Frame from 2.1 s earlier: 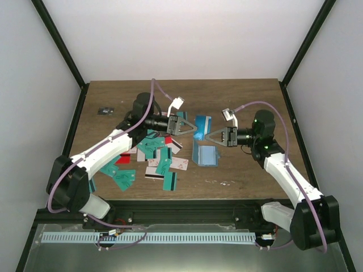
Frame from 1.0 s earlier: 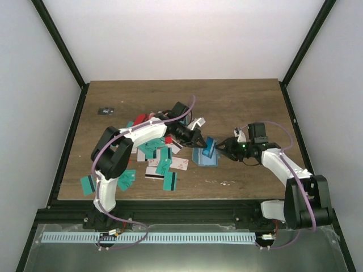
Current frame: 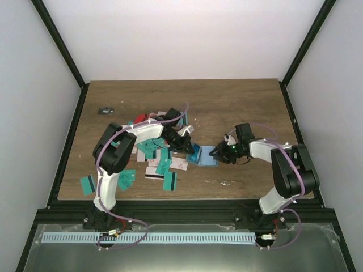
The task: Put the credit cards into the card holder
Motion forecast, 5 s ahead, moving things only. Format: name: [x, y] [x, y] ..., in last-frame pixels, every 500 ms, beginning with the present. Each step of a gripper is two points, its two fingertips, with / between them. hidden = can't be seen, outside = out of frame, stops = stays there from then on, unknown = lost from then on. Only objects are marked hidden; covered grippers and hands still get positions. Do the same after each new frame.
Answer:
blue credit card: [195, 153] [194, 153] [195, 153] [196, 154] [197, 154] [199, 153] [200, 152] [202, 153] [203, 153] stops
robot's left gripper: [193, 153]/[193, 153] [192, 153]/[192, 153] [193, 154]/[193, 154] [195, 153]/[195, 153] [195, 153]/[195, 153] [197, 152]/[197, 152] [198, 152]/[198, 152] [201, 153]/[201, 153] [203, 153]/[203, 153] stops

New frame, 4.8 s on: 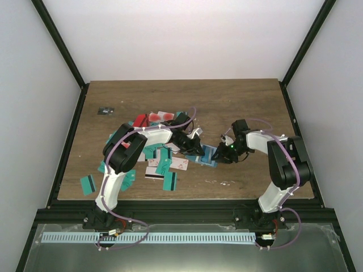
blue credit card: [205, 154] [205, 154] [205, 151] [205, 149] [202, 149] stops
robot's left gripper: [204, 155]/[204, 155] [203, 155]/[203, 155] [200, 156]/[203, 155] [197, 156]/[204, 155] [194, 155]/[200, 154] [192, 153]/[194, 153] [193, 148]/[193, 148] stops
robot's right gripper: [212, 159]/[216, 161] [211, 158]/[215, 160] [209, 153]/[213, 155] [208, 149]/[213, 150] [207, 146]/[212, 148] [203, 141]/[209, 143] [202, 141]/[207, 144] [201, 142]/[206, 145] [201, 143]/[207, 146] stops

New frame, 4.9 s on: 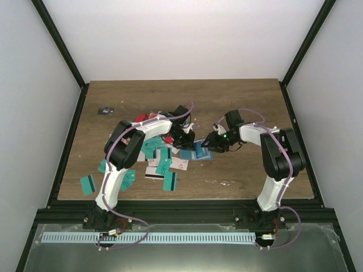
blue credit card: [201, 150] [201, 150] [201, 150] [194, 150] [188, 150] stops
teal credit card with black stripe: [170, 181] [170, 181] [170, 181] [170, 181] [170, 181] [170, 181] [170, 182] [174, 184] [179, 189] [184, 194] [184, 196]
robot's left gripper: [194, 150]/[194, 150] [194, 150]/[194, 150] [193, 146]/[196, 146] [189, 137]/[193, 136] [163, 138]/[168, 136] [151, 158]/[158, 156] [155, 174]/[167, 173] [164, 177]/[180, 179] [178, 182]/[189, 185] [181, 189]/[193, 190] [178, 186]/[191, 187]
robot's right gripper: [201, 146]/[207, 149] [198, 146]/[204, 149] [197, 147]/[203, 149] [193, 144]/[199, 147] [172, 147]/[177, 149] [181, 154]/[186, 156] [192, 163]/[198, 165] [199, 167]/[206, 169] [205, 166]/[214, 167] [204, 175]/[212, 176] [201, 188]/[208, 191]

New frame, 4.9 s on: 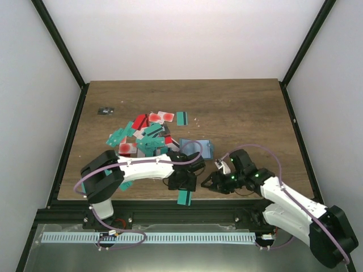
teal credit card with black stripe: [184, 196] [185, 196] [185, 195] [185, 195] [186, 192] [189, 179] [193, 165] [194, 152] [194, 139] [193, 129] [191, 127]
robot's left gripper: [179, 188]/[192, 189] [177, 186]/[182, 187] [179, 187]/[182, 188] [176, 191]/[179, 192] [177, 192]/[179, 193] [169, 182]/[175, 183] [165, 169]/[176, 170] [168, 156]/[182, 154] [171, 134]/[181, 132] [178, 128]/[183, 127] [184, 128]/[185, 127]
robot's right gripper: [201, 185]/[208, 188] [192, 197]/[200, 201] [187, 203]/[195, 206] [183, 202]/[190, 205] [184, 204]/[185, 204] [183, 199]/[183, 199] [190, 176]/[190, 176] [195, 169]/[196, 169] [200, 148]/[200, 148] [195, 138]/[195, 138] [194, 138]/[194, 138]

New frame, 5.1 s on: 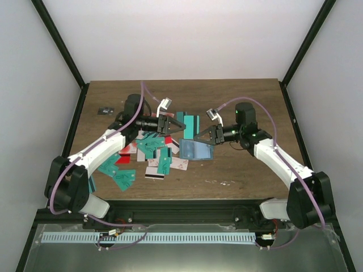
teal credit card with black stripe: [191, 127] [190, 126] [188, 135] [186, 145] [188, 146] [189, 147] [190, 148] [190, 147] [192, 146] [195, 147] [196, 147]
robot's left gripper: [184, 128]/[186, 127] [186, 127]/[186, 127] [186, 129]/[186, 129] [183, 146]/[183, 146] [187, 145]/[187, 145] [187, 147]/[187, 147] [188, 147]/[188, 147] [189, 146]/[189, 146] [190, 145]/[190, 145] [192, 146]/[192, 146] [193, 147]/[193, 147]
robot's right gripper: [194, 138]/[194, 138] [193, 137]/[193, 137] [194, 130]/[197, 132] [207, 143]/[213, 147] [207, 147]/[213, 151] [206, 149]/[211, 152] [205, 149]/[210, 152] stops

